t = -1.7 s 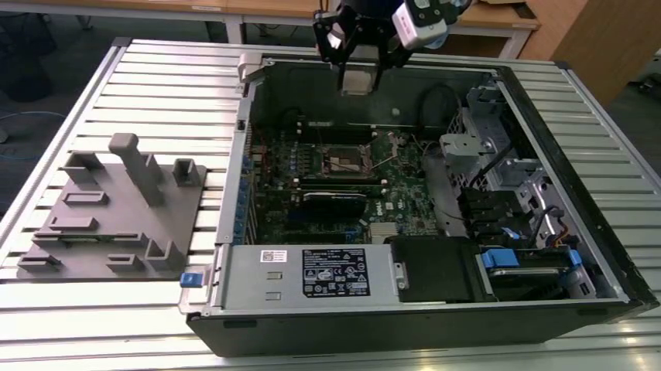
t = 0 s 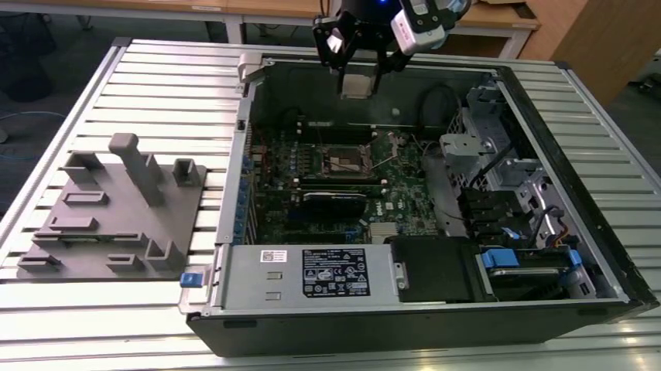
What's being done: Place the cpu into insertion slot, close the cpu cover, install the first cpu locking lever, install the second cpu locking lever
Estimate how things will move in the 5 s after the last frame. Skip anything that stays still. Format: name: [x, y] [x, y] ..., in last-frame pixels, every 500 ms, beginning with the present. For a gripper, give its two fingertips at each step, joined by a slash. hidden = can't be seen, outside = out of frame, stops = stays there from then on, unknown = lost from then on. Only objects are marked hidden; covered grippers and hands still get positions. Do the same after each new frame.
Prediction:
square silver CPU: [356, 86] [356, 86] [356, 87] [356, 88] [356, 93] [355, 97] [355, 100] [354, 104] stops
gripper: [370, 100]/[342, 98] [370, 100]/[342, 99] [370, 100]/[342, 99] [370, 102]/[342, 101] [369, 107]/[341, 106] [369, 112]/[341, 110] [369, 116]/[341, 115] [369, 119]/[341, 118] stops

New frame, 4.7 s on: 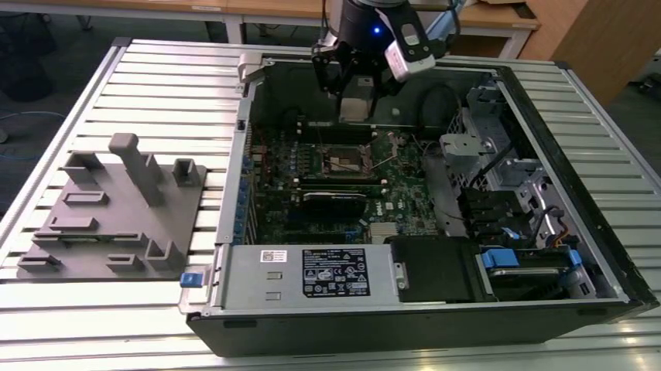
square silver CPU: [354, 109] [354, 110] [354, 110] [353, 111] [353, 112] [353, 113] [353, 113] [353, 116] [352, 119] stops

